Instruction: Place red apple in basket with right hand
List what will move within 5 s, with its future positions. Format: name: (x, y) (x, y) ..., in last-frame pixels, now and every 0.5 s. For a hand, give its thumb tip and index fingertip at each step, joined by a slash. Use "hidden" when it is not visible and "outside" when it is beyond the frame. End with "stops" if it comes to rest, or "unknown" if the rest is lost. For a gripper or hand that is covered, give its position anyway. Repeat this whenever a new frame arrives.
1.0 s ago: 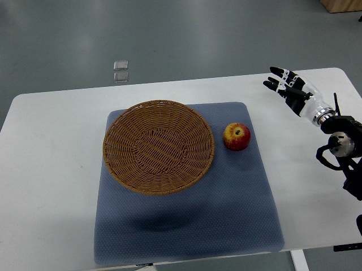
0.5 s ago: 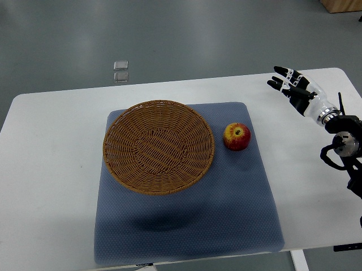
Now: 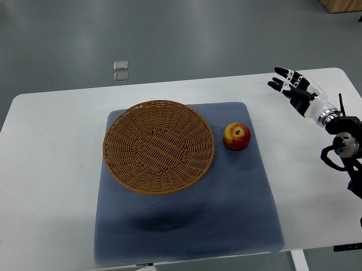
red apple: (237, 137) (237, 137) (237, 137) (237, 137) (237, 137) (240, 138) (234, 112) (181, 105) (155, 148) (162, 155) (160, 152)
black and white robot hand: (284, 92)/(268, 83) (283, 95)/(267, 86) (263, 110)/(251, 94) (243, 125)/(235, 102) (237, 147)/(225, 124) (238, 151)/(225, 131) (231, 124)/(219, 103) (177, 119)/(163, 97) (152, 160)/(136, 141) (161, 149)/(145, 128) (240, 93)/(224, 85)

